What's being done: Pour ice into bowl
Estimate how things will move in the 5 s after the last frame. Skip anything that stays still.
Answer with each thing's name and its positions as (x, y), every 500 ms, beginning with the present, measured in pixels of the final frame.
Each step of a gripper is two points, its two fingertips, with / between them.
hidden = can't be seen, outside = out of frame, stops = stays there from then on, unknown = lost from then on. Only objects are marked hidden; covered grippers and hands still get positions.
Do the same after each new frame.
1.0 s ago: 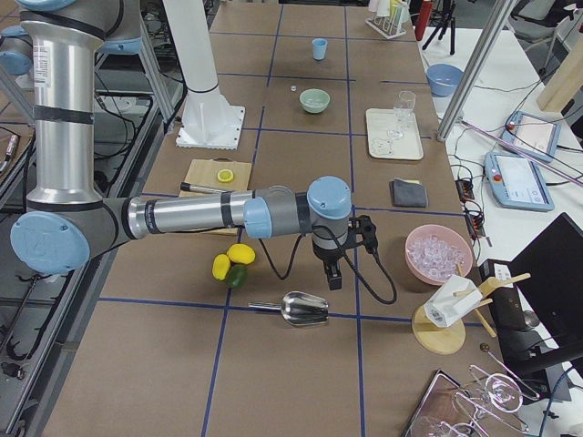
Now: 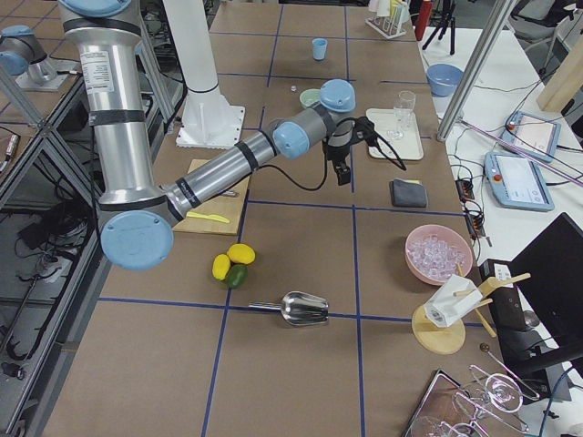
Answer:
light green bowl: (314, 100) (314, 100) (314, 100) (314, 100) (316, 100) (318, 100) (322, 104) (327, 112) (332, 121) (324, 159) (316, 196)
robot's right gripper: (331, 159)/(341, 182) (326, 112)/(330, 131) (322, 94)/(322, 110) (320, 97)/(319, 111) (321, 102)/(321, 114) (320, 109)/(320, 111) (321, 103)/(321, 104) (329, 106)/(329, 106) (333, 133)/(333, 134) (325, 172)/(325, 173) (313, 215)/(313, 216)

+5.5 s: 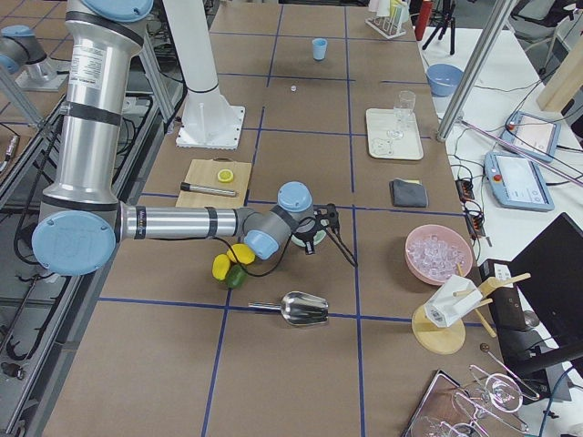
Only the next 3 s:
robot's right gripper: (311, 245)/(311, 246) (311, 249)/(311, 251) (315, 240)/(319, 262) (325, 261)/(333, 288) (302, 284)/(304, 315) (297, 278)/(299, 310) (297, 277)/(298, 308)

